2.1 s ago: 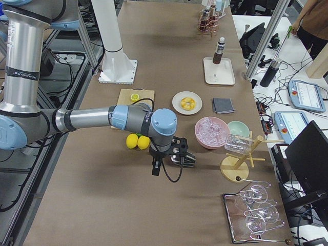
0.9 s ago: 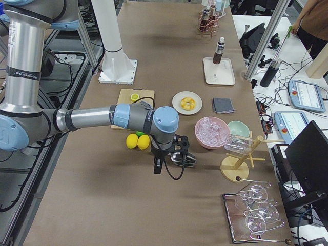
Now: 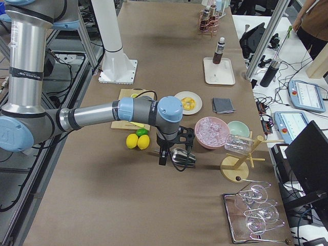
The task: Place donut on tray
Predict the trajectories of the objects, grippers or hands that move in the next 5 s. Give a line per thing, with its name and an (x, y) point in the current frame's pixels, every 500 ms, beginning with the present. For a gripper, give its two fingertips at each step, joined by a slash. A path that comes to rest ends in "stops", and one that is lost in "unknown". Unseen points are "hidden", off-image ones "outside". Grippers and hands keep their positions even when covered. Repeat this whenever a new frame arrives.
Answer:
black robot gripper: (160, 165)/(165, 165) (171, 143)/(175, 145) (180, 124)/(184, 126) (181, 120)/(184, 121) (182, 116)/(185, 117) stops

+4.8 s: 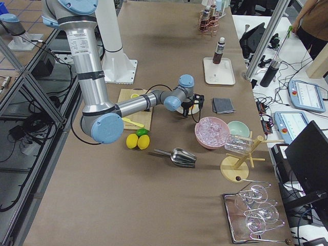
white plate with yellow donut: (187, 103) (189, 103) (199, 96) (211, 86) (218, 77) (221, 71) (220, 70) stops
black robot gripper: (184, 116)/(187, 117) (186, 115)/(188, 116) (193, 108)/(196, 110) (205, 99)/(208, 100) (215, 87)/(218, 88) (221, 80)/(224, 81) (220, 78)/(223, 78) (220, 78)/(222, 78) (219, 78)/(222, 78) (218, 79)/(221, 79) (221, 80)/(224, 80)

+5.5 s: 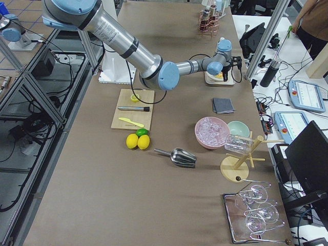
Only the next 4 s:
black robot gripper: (224, 81)/(227, 80) (209, 99)/(213, 99) (195, 118)/(199, 118) (181, 138)/(185, 138) (168, 159)/(173, 159) (161, 174)/(166, 174) (157, 184)/(161, 184) stops

